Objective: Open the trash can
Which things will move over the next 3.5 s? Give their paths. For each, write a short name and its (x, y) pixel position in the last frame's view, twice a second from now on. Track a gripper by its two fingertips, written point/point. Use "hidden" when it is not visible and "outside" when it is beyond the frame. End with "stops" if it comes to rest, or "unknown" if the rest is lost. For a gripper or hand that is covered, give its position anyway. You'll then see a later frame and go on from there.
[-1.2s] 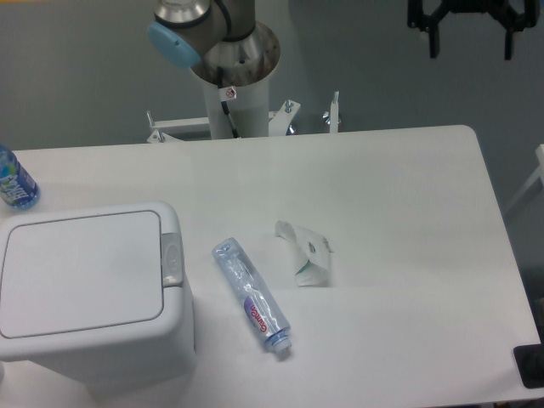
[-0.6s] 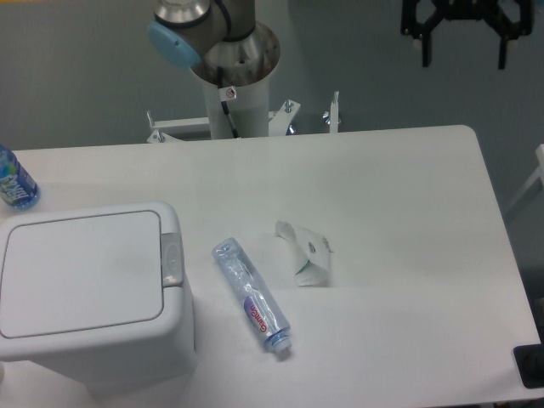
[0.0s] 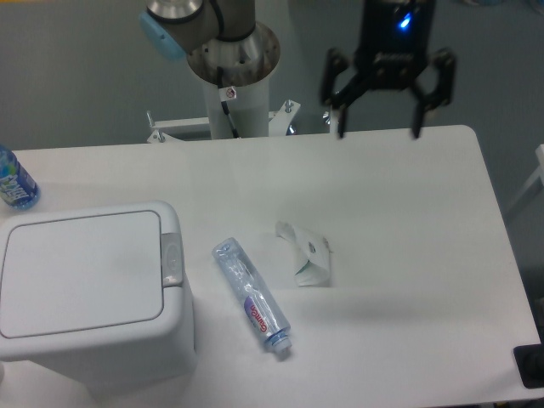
white trash can lid: (82, 274) (82, 274) (82, 274) (82, 274) (77, 273) (53, 272) (29, 270) (10, 269)
gripper: (423, 129)/(354, 130) (301, 216)/(237, 209) (249, 265)/(185, 260) (246, 267)/(183, 262) (243, 268)/(181, 263) (241, 270)/(179, 265) (241, 271)/(180, 266) (246, 274)/(181, 268)

